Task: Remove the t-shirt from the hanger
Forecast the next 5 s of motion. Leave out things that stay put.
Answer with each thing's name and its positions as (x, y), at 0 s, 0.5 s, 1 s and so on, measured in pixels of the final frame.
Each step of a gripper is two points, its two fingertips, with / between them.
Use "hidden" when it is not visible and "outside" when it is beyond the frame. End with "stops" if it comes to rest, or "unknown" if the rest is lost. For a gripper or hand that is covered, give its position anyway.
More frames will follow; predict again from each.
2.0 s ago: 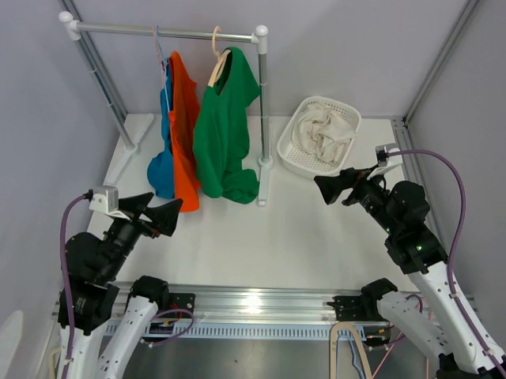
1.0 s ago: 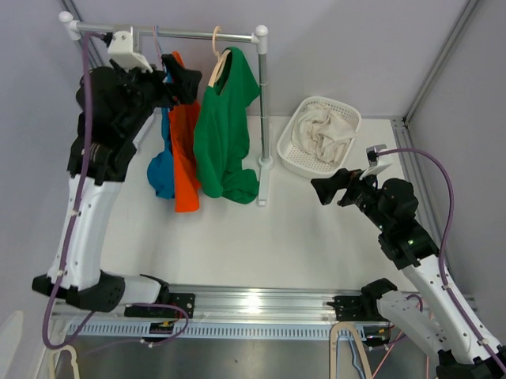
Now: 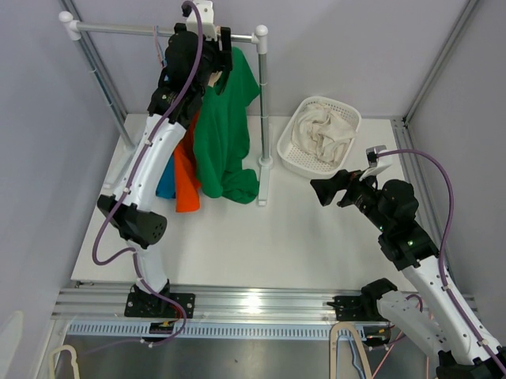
green t-shirt: (225, 133) (225, 133) (221, 135) (219, 131) (224, 156) (224, 172) (229, 212) (229, 204) (229, 211) (241, 248) (288, 137)
beige hanger: (221, 73) (221, 73) (214, 73) (204, 72) (201, 102) (198, 110) (202, 124) (181, 209) (126, 233) (146, 184) (181, 124)
robot's left gripper: (201, 43)/(228, 45) (206, 51)/(222, 53) (215, 53)/(215, 53) (190, 43)/(190, 43) (196, 77)/(196, 77) (194, 84)/(194, 84) (199, 84)/(199, 84) (184, 168)/(184, 168) (107, 190)/(107, 190) (134, 132)/(134, 132) (178, 76)/(178, 76)
robot's right gripper: (312, 180)/(336, 175) (312, 180)/(336, 175) (312, 180)/(336, 175) (307, 182)/(330, 176) (250, 207)/(264, 184) (222, 212)/(222, 212) (229, 267)/(229, 267) (232, 183)/(232, 183) (209, 207)/(230, 198) (238, 254)/(238, 254) (304, 90)/(304, 90)

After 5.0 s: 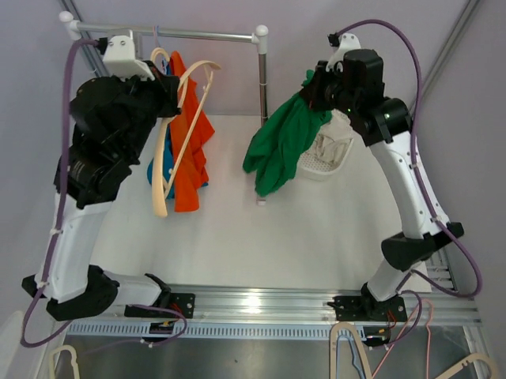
green t-shirt: (287, 137) (302, 133) (304, 138) (305, 142) stops
beige hanger: (181, 125) (188, 107) (202, 97) (216, 90) (225, 85) (236, 77) (235, 81) (236, 82) (235, 88) stops
robot's left gripper: (175, 77)/(175, 77) (184, 60)/(184, 60) (212, 49)/(212, 49) (226, 51)/(226, 51) (232, 45)/(232, 45) (226, 62)/(245, 64) (146, 59)/(183, 54) (165, 83)/(193, 78) (163, 84)/(186, 78) (167, 84)/(189, 78) (183, 86)/(183, 86)
robot's right gripper: (302, 93)/(303, 93) (322, 93)/(323, 93) (313, 126)/(338, 130) (323, 109)/(350, 113) (320, 116)/(347, 120) (321, 118)/(348, 121) (321, 126)/(347, 129) (321, 128)/(347, 131) (321, 131)/(347, 134) stops

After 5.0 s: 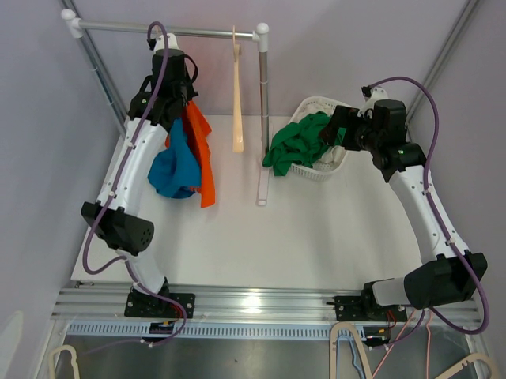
orange t-shirt: (195, 133) (193, 132) (192, 131) (193, 118) (196, 127) (195, 152) (200, 169) (204, 181) (202, 178) (205, 183) (201, 183)
blue t-shirt: (174, 144) (170, 142) (169, 141) (170, 136) (168, 134) (168, 132) (174, 131) (170, 133) (168, 134) (169, 133) (164, 133)
light blue wire hanger: hidden (176, 71) (179, 75) (184, 65) (187, 73) (179, 108) (175, 125) (185, 131) (182, 126) (166, 170) (137, 201)
robot's left gripper: (183, 86)/(183, 86) (172, 67)/(172, 67) (183, 84)/(183, 84) (180, 76)/(180, 76) (187, 80)/(187, 80) (179, 115)/(179, 115) (178, 127)/(178, 127) (191, 126)/(191, 126) (186, 108)/(186, 108) (163, 171)/(163, 171) (134, 194)/(134, 194)
robot's right gripper: (321, 133)/(347, 136) (320, 133)/(345, 136) (318, 135)/(343, 138) (317, 137)/(341, 140) (316, 138)/(341, 139) (235, 224)/(247, 198) (187, 234)/(198, 207) (187, 234)/(187, 234) (195, 257)/(195, 257) (208, 192)/(208, 192) (218, 207)/(218, 207)

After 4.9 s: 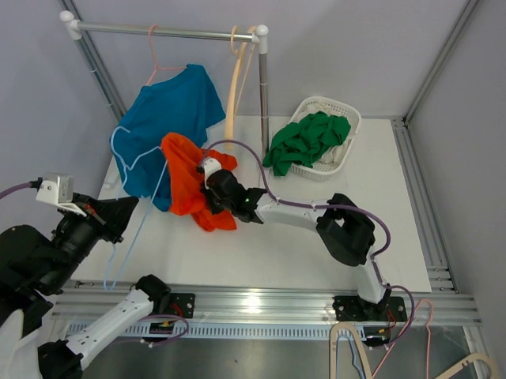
green t-shirt: (305, 143) (305, 143) (305, 143) (305, 143) (306, 142) (308, 141) (304, 144) (303, 144) (298, 147) stops
orange t-shirt: (198, 182) (209, 187) (212, 188) (212, 190) (215, 189) (221, 191) (295, 147) (327, 86) (323, 116) (323, 135) (324, 132)
blue t-shirt: (164, 133) (164, 133) (164, 133) (164, 133) (164, 133) (164, 133) (171, 134) (172, 134) stops
beige hanger: (238, 85) (234, 88) (240, 92) (236, 92) (232, 93) (234, 92) (231, 92) (228, 91) (229, 91) stops
light blue wire hanger: (135, 201) (143, 201) (142, 207) (143, 211) (157, 216) (166, 205) (178, 142) (169, 100) (183, 90) (190, 78) (200, 81)
robot's left gripper: (137, 196)/(137, 196) (147, 197)/(147, 197) (146, 202)/(146, 202) (150, 206)/(150, 206) (154, 211)/(154, 211) (161, 212)/(161, 212) (184, 138)/(184, 138) (164, 95)/(164, 95) (182, 85)/(182, 85) (190, 74)/(190, 74) (209, 71)/(209, 71)
robot's right gripper: (208, 201)/(208, 201) (224, 206)/(224, 206) (206, 214)/(228, 200) (183, 187)/(193, 180) (229, 182)/(229, 182) (247, 182)/(247, 182) (309, 70)/(309, 70) (328, 6)/(328, 6) outside (303, 97)/(324, 101) (320, 64)/(346, 68)

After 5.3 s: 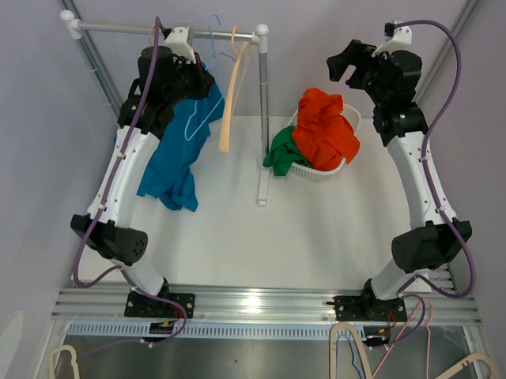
blue t-shirt: (177, 135) (175, 135) (170, 134) (168, 134) (168, 134) (169, 134) (173, 131) (163, 132) (168, 162) (168, 199) (169, 204)
beige hanger: (234, 90) (243, 92) (245, 88) (244, 88) (242, 90) (241, 92) (242, 92) (233, 94) (231, 95) (230, 93) (227, 89)
light blue wire hanger: (207, 83) (219, 89) (221, 90) (224, 90) (225, 90) (224, 90) (221, 90) (217, 93) stops
pink wire hanger: (162, 79) (162, 79) (161, 79) (160, 79) (160, 79) (160, 79) (157, 79) (132, 80) (133, 110) (125, 151) (134, 161)
robot's left gripper: (213, 80)/(213, 80) (184, 85)/(212, 88) (130, 68)/(165, 69) (143, 72)/(169, 70) (149, 63)/(164, 61) (156, 62)/(162, 61) (160, 61)/(160, 61) (129, 64)/(129, 64) (146, 95)/(146, 95) (122, 139)/(122, 139) (123, 146)/(123, 146)
robot's right gripper: (329, 59)/(357, 64) (325, 68)/(352, 71) (322, 83)/(347, 86) (321, 84)/(348, 86) (321, 84)/(347, 86) (324, 86)/(350, 88) (324, 88)/(349, 91) (326, 90)/(353, 92) (260, 161)/(280, 142) (193, 247)/(206, 218) (146, 275)/(155, 246)

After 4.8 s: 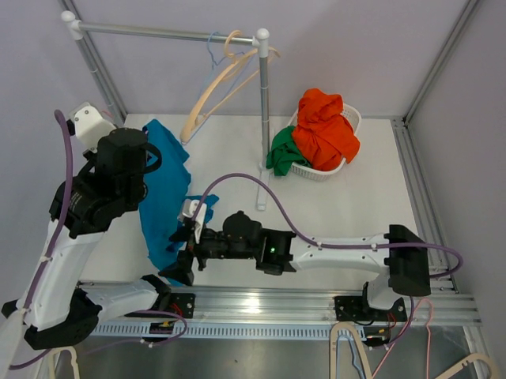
orange t-shirt: (324, 130) (324, 130) (324, 130) (324, 130) (324, 130) (324, 131) (324, 132) (324, 135) (325, 143) stops
blue t-shirt: (168, 201) (172, 210) (179, 220) (194, 213) (208, 209) (258, 155) (309, 100) (327, 93) (313, 128) (310, 135) (309, 136)
beige hanger: (226, 89) (228, 90) (229, 92) (235, 93) (246, 94) (244, 94) (242, 94) (238, 95) (231, 94) (229, 93) (227, 89)
pink wire hanger: (129, 162) (143, 159) (140, 162) (123, 214) (141, 211) (148, 183) (154, 155) (157, 126) (153, 103) (152, 86) (162, 79)
robot's left gripper: (125, 145)/(125, 145) (129, 139)/(129, 139) (129, 109)/(129, 109) (118, 174)/(118, 174) (145, 173)/(145, 173) (159, 140)/(159, 140) (152, 122)/(152, 122) (154, 92)/(154, 92) (143, 72)/(143, 72) (135, 57)/(135, 57) (151, 56)/(151, 56)
robot's right gripper: (158, 273)/(169, 240) (153, 276)/(153, 276) (175, 295)/(175, 295) (191, 208)/(191, 208) (249, 207)/(249, 207) (317, 90)/(317, 90) outside (346, 5)/(346, 5) (315, 138)/(315, 138) (317, 146)/(318, 146) (322, 144)/(336, 148)

